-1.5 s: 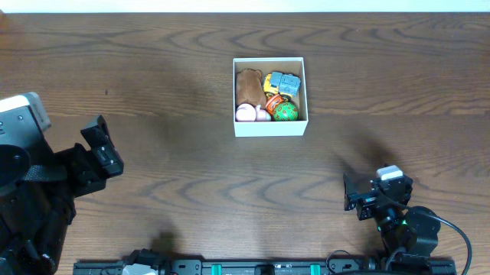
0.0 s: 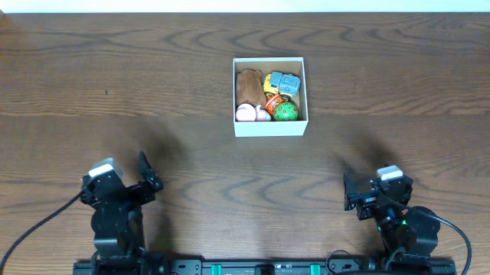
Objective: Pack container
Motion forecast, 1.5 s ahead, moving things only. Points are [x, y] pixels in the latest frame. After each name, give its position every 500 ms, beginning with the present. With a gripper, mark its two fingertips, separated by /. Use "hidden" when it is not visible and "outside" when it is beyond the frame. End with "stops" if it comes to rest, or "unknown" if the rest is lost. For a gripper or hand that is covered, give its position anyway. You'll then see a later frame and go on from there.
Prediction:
robot's left gripper: [101, 169]/[141, 154] [116, 171]/[153, 160] stops

